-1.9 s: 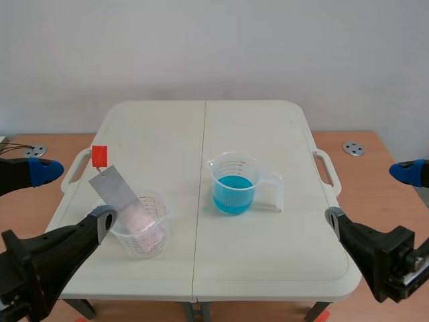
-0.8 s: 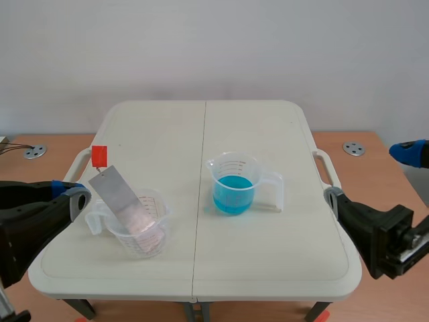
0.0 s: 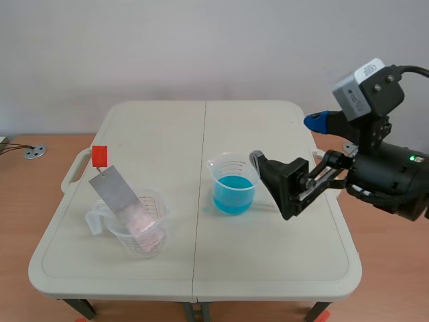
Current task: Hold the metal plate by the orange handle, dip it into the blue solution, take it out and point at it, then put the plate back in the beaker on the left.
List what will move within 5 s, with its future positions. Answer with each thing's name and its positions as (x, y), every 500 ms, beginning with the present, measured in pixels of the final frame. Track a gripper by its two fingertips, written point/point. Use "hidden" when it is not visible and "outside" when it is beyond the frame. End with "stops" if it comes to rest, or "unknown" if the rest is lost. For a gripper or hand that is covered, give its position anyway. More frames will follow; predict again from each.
metal plate with orange handle: (126, 205) (126, 205) (126, 205) (126, 205) (126, 205) (126, 205) (127, 205) (124, 202) (119, 199) (118, 193) (129, 158)
robot's right gripper: (261, 154)/(311, 125) (187, 155)/(234, 131) (131, 159)/(177, 136) (83, 157)/(133, 132) (81, 165)/(122, 145) (92, 157)/(111, 147) (102, 152)/(103, 152) (89, 158)/(90, 157) (96, 137)/(98, 136) (99, 141)/(100, 140) (115, 91)/(116, 90)

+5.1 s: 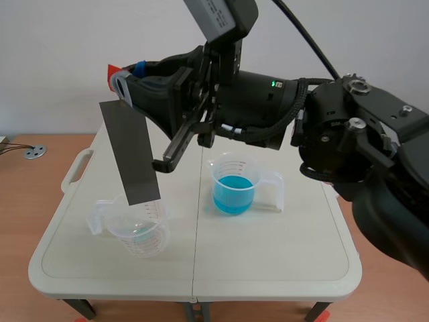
metal plate with orange handle: (131, 150) (202, 101) (229, 95) (235, 93) (235, 93) (232, 94) (230, 94) (232, 95) (236, 98) (240, 101) (241, 111)
robot's left gripper: outside outside outside outside (109, 123)/(109, 123) (172, 133)/(172, 133) (186, 137)/(186, 137) (191, 144)/(191, 144) (191, 145)/(191, 145) (136, 146)/(136, 146) (28, 206)/(28, 206)
robot's right gripper: (125, 78)/(126, 77) (208, 26)/(209, 25) (238, 21)/(239, 20) (241, 20)/(242, 20) (241, 21)/(243, 20) (241, 21)/(243, 20) (241, 22)/(243, 21) (241, 24)/(242, 24) (246, 18)/(248, 17) (246, 28)/(247, 27) (240, 37)/(241, 37)

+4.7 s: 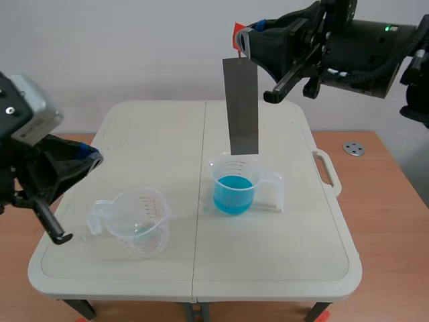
metal plate with orange handle: (242, 103) (240, 117) (237, 131) (235, 148) (234, 162) (236, 163) (237, 163) (237, 163) (239, 161) (241, 160) (241, 151)
robot's left gripper: (97, 157)/(97, 157) outside outside outside outside outside stops
robot's right gripper: (245, 36)/(247, 35) (240, 52)/(241, 52) (238, 74)/(240, 73) (234, 102)/(235, 102) (235, 123)/(236, 122) (236, 130)/(237, 129) (236, 131)/(237, 130) (236, 131)/(237, 130) (236, 131)/(237, 130) (236, 131)/(237, 130) (246, 113)/(247, 112)

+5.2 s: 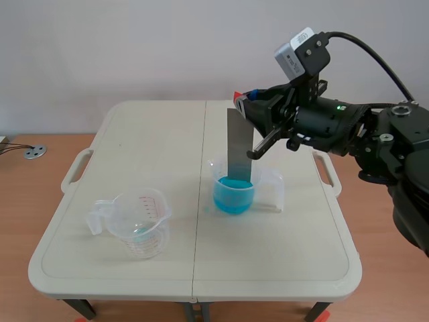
metal plate with orange handle: (240, 142) (235, 130) (233, 108) (234, 88) (234, 80) (233, 78) (231, 79) (231, 79) (231, 79) (231, 79) (224, 77)
robot's left gripper: outside outside (14, 189)/(14, 189) (92, 140)/(92, 140) (152, 143)/(152, 143) (173, 131)/(173, 131) (187, 131)/(187, 131) (187, 132)/(187, 132) (177, 136)/(177, 136) (103, 152)/(103, 152) (15, 204)/(15, 204)
robot's right gripper: (243, 99)/(244, 99) (239, 82)/(240, 81) (237, 51)/(238, 50) (239, 17)/(240, 15) (237, 5)/(239, 3) (237, 6)/(239, 4) (237, 6)/(238, 4) (237, 5)/(238, 4) (237, 5)/(238, 4) (237, 6)/(238, 5) outside

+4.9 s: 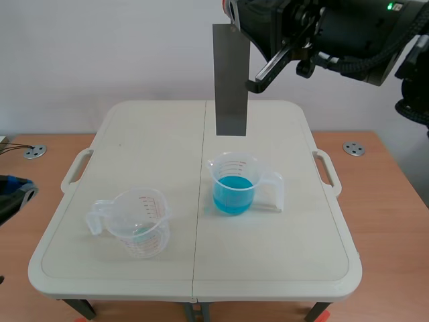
metal plate with orange handle: (231, 76) (197, 77) (145, 95) (103, 109) (96, 122) (103, 142) (113, 163) (122, 187) (129, 201) (135, 202) (138, 198)
robot's left gripper: (30, 189)/(30, 189) outside outside outside outside outside outside outside outside outside outside
robot's right gripper: (237, 1)/outside outside (118, 13)/(120, 11) (65, 23)/(67, 22) (54, 31)/(56, 30) (72, 69)/(74, 68) (88, 102)/(90, 101) (103, 137)/(105, 135) (114, 161)/(115, 160) (114, 170)/(123, 161) (89, 178)/(137, 136)

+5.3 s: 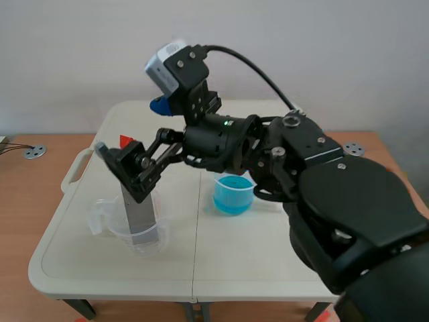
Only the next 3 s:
robot's left gripper: outside outside/(5, 243) outside/(31, 176) (41, 123)/(90, 170) (45, 100)/(96, 153) (47, 106)/(97, 158) (47, 106)/(97, 158)
robot's right gripper: (104, 148)/(154, 111) (183, 133)/(237, 93) (249, 179)/(298, 135) (278, 170)/(327, 128) stops

